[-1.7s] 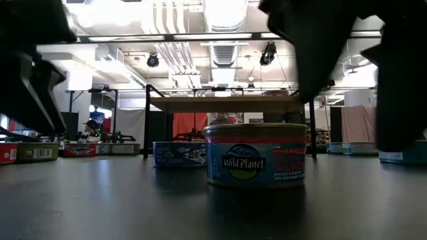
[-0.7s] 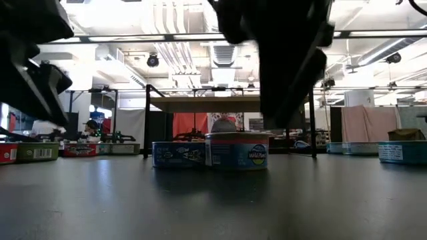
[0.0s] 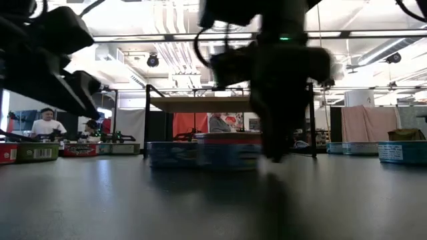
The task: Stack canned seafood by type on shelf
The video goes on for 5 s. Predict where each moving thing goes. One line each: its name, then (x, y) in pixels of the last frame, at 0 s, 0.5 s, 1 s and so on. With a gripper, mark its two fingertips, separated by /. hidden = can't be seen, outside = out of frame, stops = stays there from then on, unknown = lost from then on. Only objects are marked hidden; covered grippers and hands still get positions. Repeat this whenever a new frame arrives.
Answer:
blue and red Wild Planet can: (228, 152) (188, 152) (180, 152) (180, 152) (180, 152) (180, 152) (180, 152) (180, 152) (180, 152) (180, 152) (174, 152)
dark blue American Tuna can: (174, 155) (156, 155) (152, 155) stops
left gripper: (87, 117)/(99, 118) (102, 102)/(110, 103) outside outside (50, 105)/(72, 99) (28, 156)/(36, 150) (49, 161)/(55, 157) (69, 167)/(74, 163) (93, 170)/(97, 167) (123, 169)/(126, 166) (139, 170)/(142, 165)
right gripper: (268, 158)/(278, 162) (317, 171)/(337, 177) (351, 153)/(368, 155) (338, 132)/(348, 137) (257, 111)/(269, 123) (224, 97)/(238, 114) (232, 103)/(242, 112) (240, 109)/(246, 111) (236, 123)/(241, 123) (215, 151)/(221, 154) (169, 163)/(191, 156)

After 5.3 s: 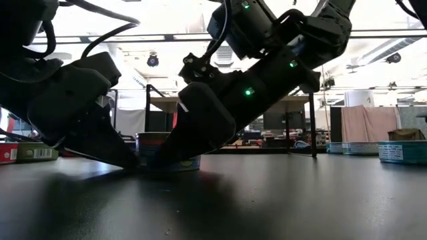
blue and red Wild Planet can: (168, 152) (194, 96) (251, 37) (279, 46) (276, 55) (274, 73) (273, 80) (268, 83) (260, 81) stops
red-banded seafood can: hidden (276, 97) (276, 97) (276, 97) (276, 97) (276, 97) (274, 97) (269, 96) (262, 96) stops
left gripper: (136, 170)/(139, 165) (138, 109)/(144, 99) outside (152, 31)/(156, 29) (224, 24)/(224, 17) (252, 47)/(253, 41) (264, 60)/(265, 55) (271, 66)/(272, 63) (272, 66)/(272, 63) (264, 75)/(266, 72) (261, 75)/(262, 71)
right gripper: (148, 167)/(179, 157) (171, 110)/(211, 103) (233, 42)/(266, 43) (265, 49)/(291, 51) (263, 58)/(289, 59) (262, 75)/(286, 77) (261, 83)/(285, 85) (256, 86)/(280, 89) (249, 85)/(273, 88) stops

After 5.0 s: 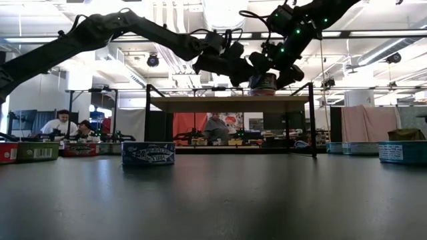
blue and red Wild Planet can: (263, 82) (262, 82) (257, 79) stops
left gripper: (261, 75)/(262, 71) (256, 78)/(258, 75) (250, 89)/(252, 86) (246, 93)/(248, 90) (248, 84)/(250, 81) (254, 74)/(256, 72) (258, 70)/(260, 68) (256, 69)/(257, 66) (242, 73)/(244, 69) (231, 72)/(233, 68) (238, 56)/(240, 47)
right gripper: (252, 87)/(276, 89) (251, 86)/(275, 88) (248, 82)/(270, 87) (246, 83)/(267, 88) stops

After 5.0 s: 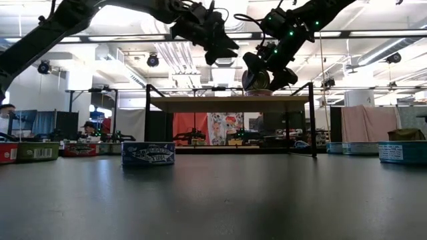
left gripper: (238, 56)/(240, 47) (242, 59)/(248, 49) (246, 65)/(256, 54) (249, 67)/(259, 59) (250, 70)/(260, 61) (250, 81)/(259, 71) (249, 91)/(257, 82) (250, 90)/(258, 85) (255, 87)/(261, 84) (248, 91)/(257, 87) (244, 93)/(253, 89)
right gripper: (246, 89)/(268, 90) (246, 89)/(268, 90) (246, 89)/(268, 90) (247, 88)/(269, 89) (248, 88)/(270, 89) (249, 90)/(270, 90) (250, 85)/(271, 87) (258, 69)/(275, 77) (262, 43)/(280, 57) (257, 50)/(275, 66) (256, 54)/(275, 68)

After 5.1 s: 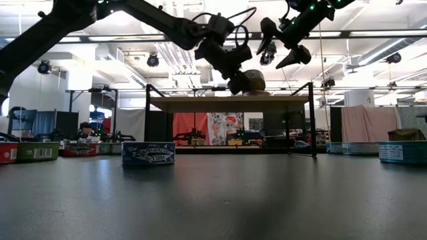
blue and red Wild Planet can: (252, 81) (260, 77) (252, 74) (254, 77) (255, 74) (252, 75) (252, 76) (252, 77) (252, 77) (253, 77) (254, 74)
left gripper: (243, 94)/(252, 90) (252, 91)/(258, 89) (247, 87)/(252, 84) (247, 90)/(251, 87) (250, 89)/(253, 86) (246, 89)/(249, 87) (246, 89)/(249, 86) (244, 90)/(248, 87) (245, 90)/(248, 87) (245, 90)/(248, 87) (242, 74)/(244, 71)
right gripper: (256, 54)/(276, 68) (257, 55)/(276, 68) (256, 55)/(275, 69) (254, 56)/(274, 70) (254, 54)/(273, 68) (246, 53)/(264, 70) (244, 60)/(264, 76) (243, 61)/(261, 74) (244, 70)/(250, 72) (248, 77)/(252, 78) (252, 73)/(255, 74)

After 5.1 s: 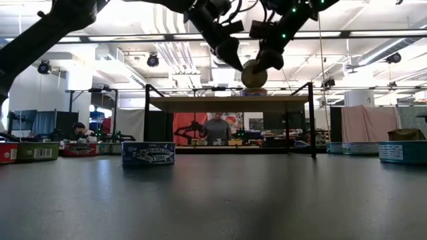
blue and red Wild Planet can: (254, 73) (252, 76) (248, 77) (249, 77) (251, 78) (253, 80) (254, 83) stops
left gripper: (242, 71)/(244, 69) (244, 69)/(247, 66) (234, 71)/(237, 69) (233, 70)/(239, 67) (234, 69)/(241, 65) (241, 69)/(248, 67) (244, 75)/(250, 73) (236, 74)/(243, 73) (233, 81)/(237, 81) (234, 81)/(240, 80) (235, 81)/(243, 79)
right gripper: (252, 72)/(256, 74) (252, 79)/(257, 80) (251, 82)/(256, 83) (252, 80)/(257, 81) (255, 82)/(259, 84) (260, 81)/(263, 84) (263, 82)/(266, 84) (265, 79)/(267, 81) (263, 79)/(265, 81) (266, 80)/(269, 82) (270, 81)/(273, 83)

